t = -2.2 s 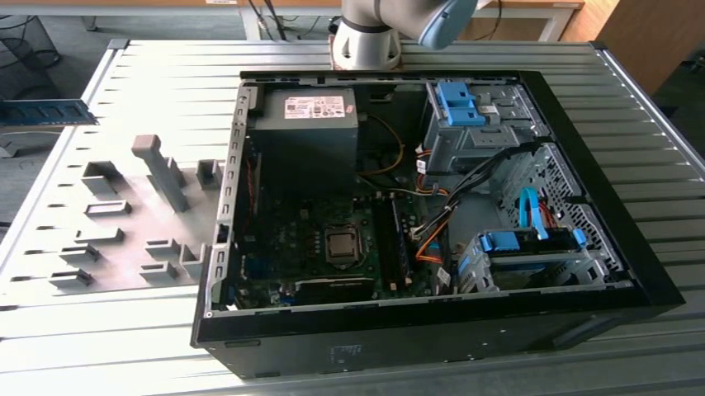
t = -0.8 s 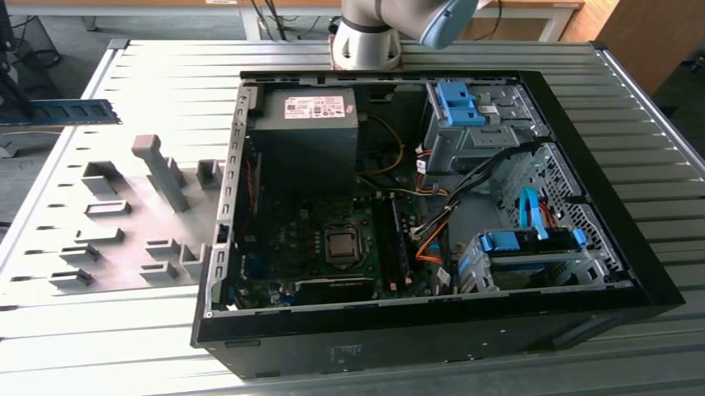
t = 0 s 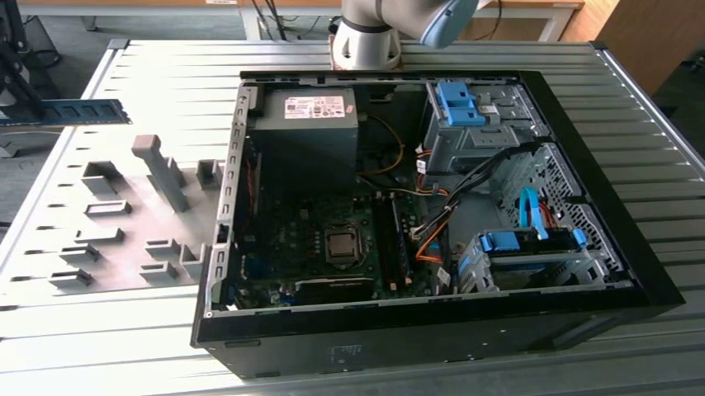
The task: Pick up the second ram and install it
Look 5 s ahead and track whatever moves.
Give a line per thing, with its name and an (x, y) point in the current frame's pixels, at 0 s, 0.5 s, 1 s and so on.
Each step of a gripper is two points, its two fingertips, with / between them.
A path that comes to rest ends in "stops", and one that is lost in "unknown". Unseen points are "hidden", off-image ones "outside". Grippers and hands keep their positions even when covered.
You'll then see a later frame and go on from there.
blue RAM stick: (36, 112) (41, 112) (46, 112) (50, 112) (54, 112) (58, 112) (61, 112) (66, 112) (72, 112) (76, 112) (81, 112)
gripper: (42, 122)/(40, 125) (47, 122)/(45, 125) (50, 121)/(48, 125) (54, 121)/(52, 125) (58, 121)/(56, 125) (61, 121)/(60, 125) (65, 121)/(63, 125) (70, 121)/(68, 124) (75, 121)/(73, 124) (79, 121)/(78, 124) (83, 121)/(82, 124)

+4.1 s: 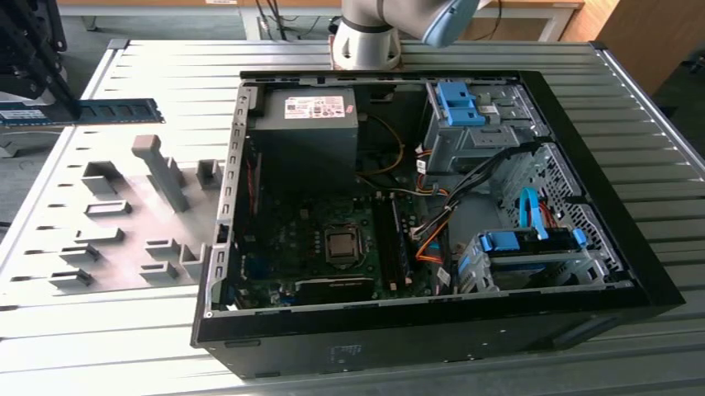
blue RAM stick: (73, 112) (77, 112) (82, 112) (86, 112) (91, 112) (95, 112) (99, 111) (103, 111) (109, 111) (116, 111) (128, 111)
gripper: (76, 121)/(74, 124) (80, 121)/(78, 124) (84, 120)/(82, 124) (88, 120)/(86, 124) (93, 120)/(91, 124) (96, 120)/(95, 124) (100, 120)/(99, 123) (104, 120)/(102, 123) (109, 120)/(107, 123) (117, 120)/(116, 123) (130, 119)/(129, 123)

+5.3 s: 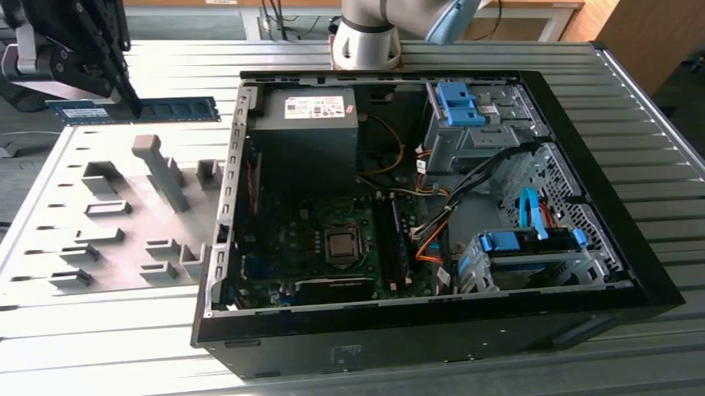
blue RAM stick: (136, 111) (143, 111) (151, 110) (160, 110) (170, 110) (174, 110) (179, 109) (185, 109) (195, 109) (206, 109) (217, 109)
gripper: (135, 119)/(134, 123) (141, 119)/(140, 122) (150, 119)/(149, 122) (160, 118)/(159, 122) (167, 118)/(166, 122) (171, 118)/(170, 121) (176, 118)/(175, 121) (183, 118)/(182, 121) (192, 118)/(191, 121) (203, 117)/(203, 121) (214, 117)/(214, 120)

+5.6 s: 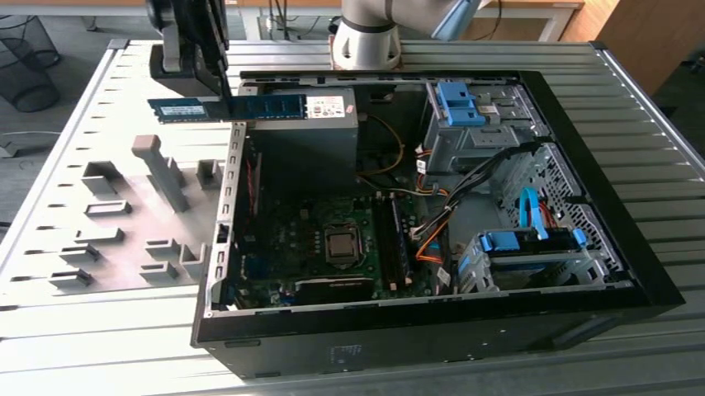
blue RAM stick: (229, 108) (239, 108) (247, 108) (254, 108) (260, 108) (267, 108) (275, 108) (284, 108) (295, 108) (310, 108) (325, 108)
gripper: (226, 117)/(226, 120) (235, 117)/(235, 120) (241, 116)/(241, 120) (248, 116)/(247, 119) (255, 116)/(254, 119) (262, 116)/(262, 119) (269, 116)/(269, 119) (277, 116)/(277, 119) (286, 115)/(285, 119) (294, 115)/(294, 119) (304, 115)/(304, 119)

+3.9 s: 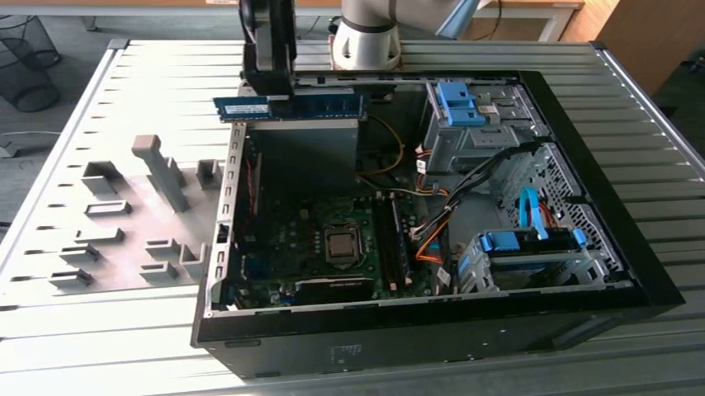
blue RAM stick: (292, 108) (307, 108) (322, 108) (337, 108) (352, 108) (363, 108) (374, 109) (380, 109) stops
gripper: (284, 115)/(284, 119) (292, 115)/(292, 119) (301, 115)/(301, 119) (320, 115)/(320, 118) (344, 116)/(344, 119) (367, 116)/(367, 119) stops

